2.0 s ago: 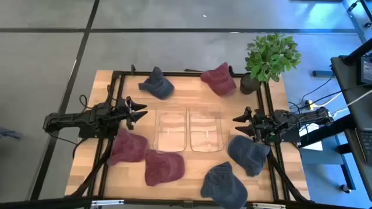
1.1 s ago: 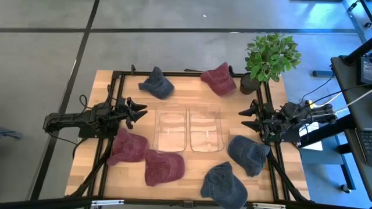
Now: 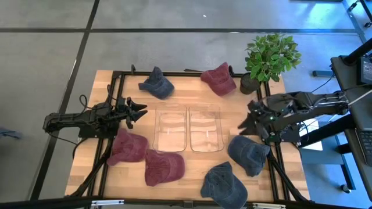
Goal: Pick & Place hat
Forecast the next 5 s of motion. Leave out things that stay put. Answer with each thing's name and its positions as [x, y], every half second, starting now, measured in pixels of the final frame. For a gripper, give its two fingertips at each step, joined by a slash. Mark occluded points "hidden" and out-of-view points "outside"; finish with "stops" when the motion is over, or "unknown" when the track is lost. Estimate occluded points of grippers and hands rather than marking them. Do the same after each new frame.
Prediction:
blue denim cap: [248, 155] [248, 155] [248, 155] [247, 155] [247, 155] [245, 151] [239, 134] [229, 125] [217, 119] [208, 114] [203, 111]
robot's left gripper: [147, 106]/[148, 111] [147, 105]/[148, 110] [147, 105]/[148, 109] [147, 104]/[147, 109] [146, 103]/[147, 108] [146, 103]/[147, 107] [143, 96]/[144, 101] [171, 99]/[172, 103] [193, 104]/[195, 106] [196, 107]/[197, 110] [196, 109]/[197, 111]
robot's right gripper: [239, 135]/[238, 130] [252, 151]/[258, 149] [258, 155]/[266, 151] [259, 153]/[267, 148] [257, 152]/[262, 149] [256, 147]/[256, 147] [250, 127]/[250, 127] [235, 106]/[235, 106] [217, 102]/[217, 102] [214, 105]/[214, 105] [210, 103]/[210, 103]

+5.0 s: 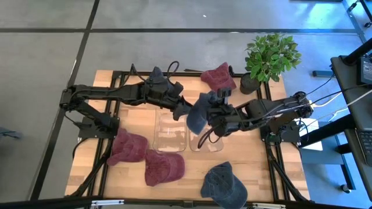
blue denim cap: [203, 111] [203, 109] [211, 114] [211, 121] [211, 120] [211, 116] [212, 112] [209, 114] [206, 115] stops
robot's left gripper: [196, 109]/[197, 111] [197, 110]/[197, 110] [194, 119]/[194, 119] [192, 125]/[191, 125] [192, 126]/[192, 127] [192, 126]/[192, 126] [188, 113]/[186, 117] [172, 96]/[173, 100] stops
robot's right gripper: [210, 103]/[210, 103] [209, 106]/[209, 102] [231, 106]/[233, 93] [219, 110]/[219, 95] [218, 115]/[217, 105] [218, 110]/[217, 109] [219, 106]/[219, 105] [217, 106]/[217, 106] [210, 109]/[211, 109] [209, 104]/[209, 103] [208, 104]/[209, 103]

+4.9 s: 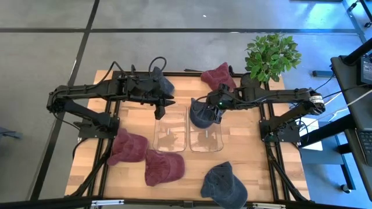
robot's right gripper: [209, 104]/[209, 103] [206, 103]/[206, 102] [206, 103]/[206, 102] [205, 102]/[207, 98] [210, 92]/[213, 86] [228, 103]/[232, 98] [231, 113]/[236, 111] [235, 108]/[237, 109] [234, 102]/[238, 106] [236, 98]/[240, 103] [231, 94]/[234, 100]

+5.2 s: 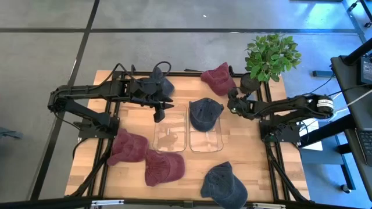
maroon cap: [219, 80] [219, 80] [219, 79] [217, 78] [218, 72] [202, 60] [202, 68] [213, 91] [211, 96] [210, 95] [205, 96]
robot's left gripper: [173, 101]/[174, 106] [173, 101]/[173, 106] [173, 98]/[173, 102] [172, 97]/[173, 101] [172, 97]/[173, 101] [171, 92]/[173, 95] [169, 92]/[173, 98] [182, 93]/[184, 99] [192, 94]/[192, 101] [192, 94]/[193, 97] [192, 97]/[192, 98]
robot's right gripper: [230, 93]/[233, 99] [229, 88]/[231, 95] [226, 85]/[228, 91] [227, 86]/[228, 88] [225, 78]/[225, 78] [214, 67]/[214, 67] [215, 77]/[215, 77] [233, 96]/[233, 96] [233, 100]/[233, 100] stops

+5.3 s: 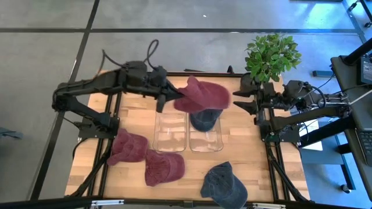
maroon cap: [203, 96] [182, 109] [172, 116] [171, 114] stops
robot's left gripper: [184, 95]/[184, 95] [173, 104]/[173, 104] [172, 113]/[172, 114] [172, 102]/[172, 103] [173, 102]/[173, 104] [174, 101]/[173, 107] [180, 100]/[180, 108] [184, 123]/[183, 132] [178, 145]/[175, 154] stops
robot's right gripper: [232, 102]/[232, 94] [231, 98]/[233, 89] [230, 101]/[233, 93] [229, 102]/[232, 94] [229, 102]/[232, 94] [229, 102]/[232, 94] [227, 112]/[228, 104] [216, 146]/[214, 137] [218, 176]/[214, 168] [214, 177]/[211, 169] [213, 175]/[212, 172]

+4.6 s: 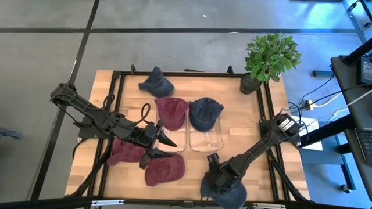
blue denim cap: [224, 187] [224, 187] [222, 179] [208, 145] [209, 124] [204, 125] [204, 122] stops
robot's left gripper: [177, 147]/[174, 156] [177, 146]/[174, 155] [177, 147]/[174, 155] [177, 147]/[174, 155] [177, 148]/[174, 156] [176, 150]/[172, 159] [175, 152]/[171, 161] [174, 154]/[170, 162] [174, 154]/[170, 162] [168, 155]/[167, 161] [154, 170]/[158, 174]
robot's right gripper: [214, 178]/[211, 170] [213, 174]/[213, 173] [213, 173]/[213, 173] [214, 142]/[214, 141] [217, 115]/[218, 114] [208, 115]/[208, 115] [205, 113]/[206, 112] [205, 115]/[206, 114] [203, 116]/[207, 112] [200, 114]/[206, 107] [204, 125]/[208, 116]

